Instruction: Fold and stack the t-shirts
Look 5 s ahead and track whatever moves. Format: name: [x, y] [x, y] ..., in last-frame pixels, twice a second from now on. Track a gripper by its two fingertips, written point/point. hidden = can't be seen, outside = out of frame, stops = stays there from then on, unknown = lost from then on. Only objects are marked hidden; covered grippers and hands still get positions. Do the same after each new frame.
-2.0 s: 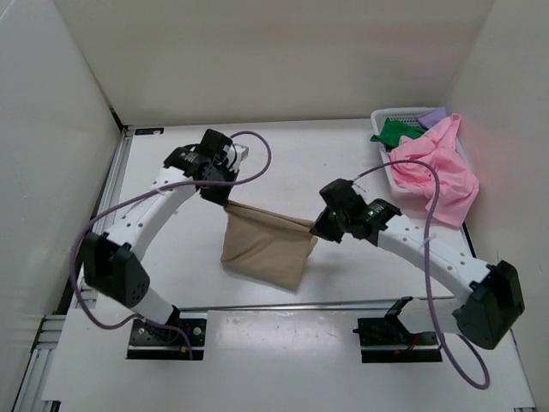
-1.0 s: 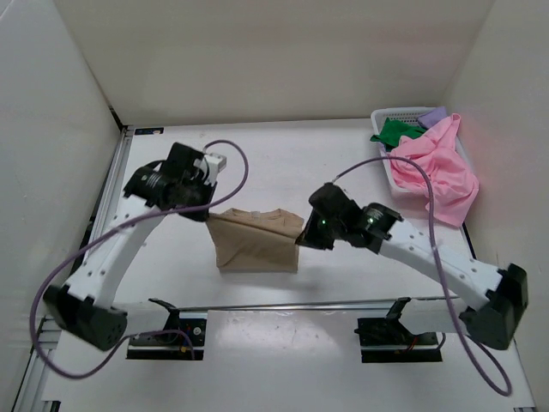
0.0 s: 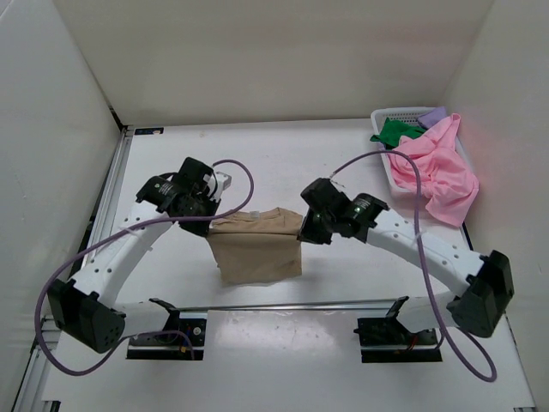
robot's left gripper: [206, 234]/[206, 234] [209, 215]/[209, 215] [199, 201]/[211, 204] [224, 199]/[239, 202] [233, 210]/[237, 210] [235, 211]/[236, 211] [233, 212]/[236, 212] [232, 214]/[238, 215] [237, 216]/[237, 216] [235, 200]/[235, 200] [216, 215]/[216, 215]
robot's right gripper: [300, 237]/[300, 237] [295, 217]/[295, 217] [299, 203]/[312, 209] [298, 212]/[312, 216] [292, 212]/[305, 216] [291, 214]/[305, 218] [292, 217]/[306, 221] [291, 220]/[305, 223] [294, 221]/[303, 223] [298, 221]/[298, 221] [290, 207]/[290, 207]

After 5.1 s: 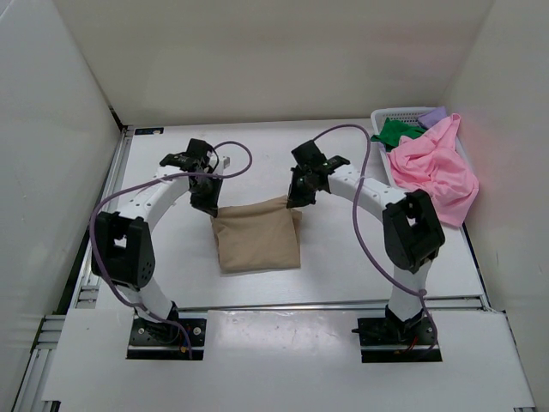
tan t-shirt: [257, 236] [256, 236] [255, 237] [254, 237] [254, 237] [239, 222] [210, 193] [175, 159] [156, 143] [152, 142] [151, 142]
robot's left gripper: [215, 214]/[215, 214] [202, 203]/[216, 205] [222, 222]/[222, 222] [214, 243]/[220, 244] [203, 234]/[221, 234] [217, 239]/[217, 239] [185, 193]/[185, 193] [136, 156]/[136, 156] [110, 145]/[127, 140] [109, 153]/[131, 146] [162, 127]/[187, 125]
robot's right gripper: [289, 205]/[289, 205] [290, 201]/[295, 203] [277, 218]/[277, 218] [282, 232]/[282, 232] [292, 214]/[292, 214] [328, 205]/[328, 205] [349, 204]/[349, 204] [354, 197]/[354, 197] [357, 196]/[357, 196] [356, 188]/[365, 192] [409, 140]/[425, 153]

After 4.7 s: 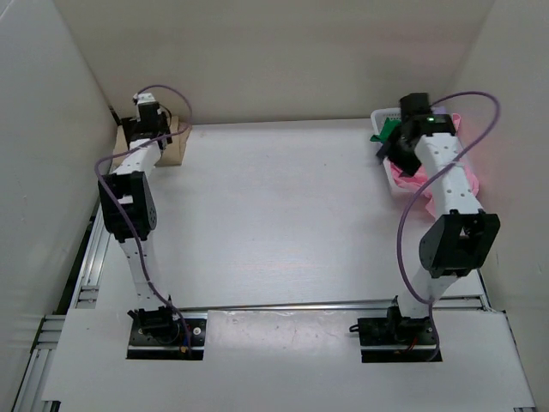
pink t-shirt: [437, 170] [436, 170] [433, 168] [414, 157] [301, 211] [222, 248] [220, 250] [232, 240] [262, 216] [279, 203] [278, 203]
robot's left gripper: [133, 143]/[157, 138] [168, 147]/[193, 146] [168, 176]/[193, 174] [163, 198]/[190, 197] [159, 198]/[186, 197] [150, 235]/[178, 234] [180, 256]/[187, 256] [175, 250]/[175, 250] [194, 249]/[215, 256] [209, 212]/[230, 216] [224, 192]/[246, 198]
robot's right gripper: [382, 163]/[400, 174] [400, 160]/[411, 168] [426, 145]/[426, 145] [444, 66]/[444, 66] [287, 99]/[301, 105] [262, 215]/[282, 209] [258, 245]/[272, 243] [288, 243]/[288, 243] [246, 170]/[260, 170] [302, 220]/[324, 227] [296, 242]/[305, 247]

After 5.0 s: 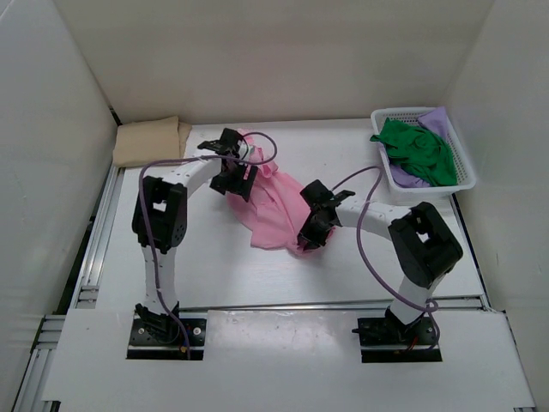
pink t-shirt: [278, 203] [260, 215] [237, 244] [236, 237] [238, 199] [240, 160] [272, 190] [276, 195] [274, 194] [263, 197] [252, 222]
robot's left gripper: [226, 194]/[246, 200] [235, 246]/[241, 249] [193, 226]/[214, 229] [173, 250]/[194, 253] [179, 221]/[179, 221] [165, 158]/[169, 158] [161, 254]/[177, 252] [171, 204]/[190, 199] [192, 192]/[192, 192] [164, 171]/[164, 171] [177, 146]/[177, 146]
robot's right gripper: [299, 244]/[304, 247] [315, 192]/[325, 194] [320, 231]/[337, 236] [293, 242]/[308, 245] [291, 196]/[291, 196] [326, 143]/[326, 143] [334, 252]/[334, 252] [338, 248]/[338, 248] [344, 240]/[344, 240] [359, 207]/[359, 207] [359, 197]/[359, 197]

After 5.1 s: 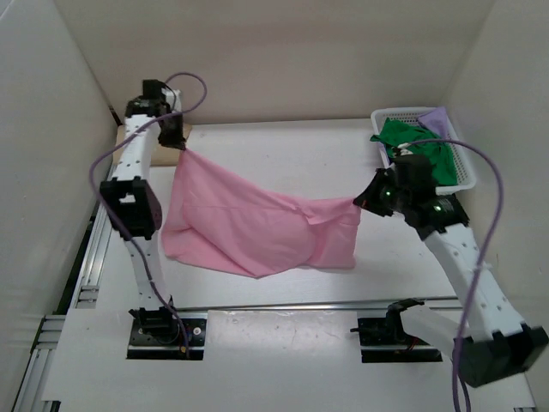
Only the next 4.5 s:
pink t-shirt: [250, 226] [257, 228] [257, 228] [259, 229] [259, 229] [259, 229] [259, 229] [261, 229] [265, 233] [265, 233]
robot's left gripper: [185, 149]/[185, 149] [177, 169]/[195, 168] [190, 211]/[207, 210] [203, 212]/[203, 212] [199, 198]/[209, 197] [201, 203]/[207, 202] [207, 205]/[207, 205] [205, 185]/[205, 185] [216, 236]/[218, 236] [204, 238]/[219, 237]
robot's right gripper: [355, 200]/[355, 200] [349, 207]/[349, 207] [350, 214]/[350, 214] [352, 215]/[352, 215] [351, 212]/[351, 212] [351, 212]/[351, 212] [352, 213]/[352, 213] [355, 210]/[355, 210] [356, 213]/[356, 213] [356, 217]/[356, 217]

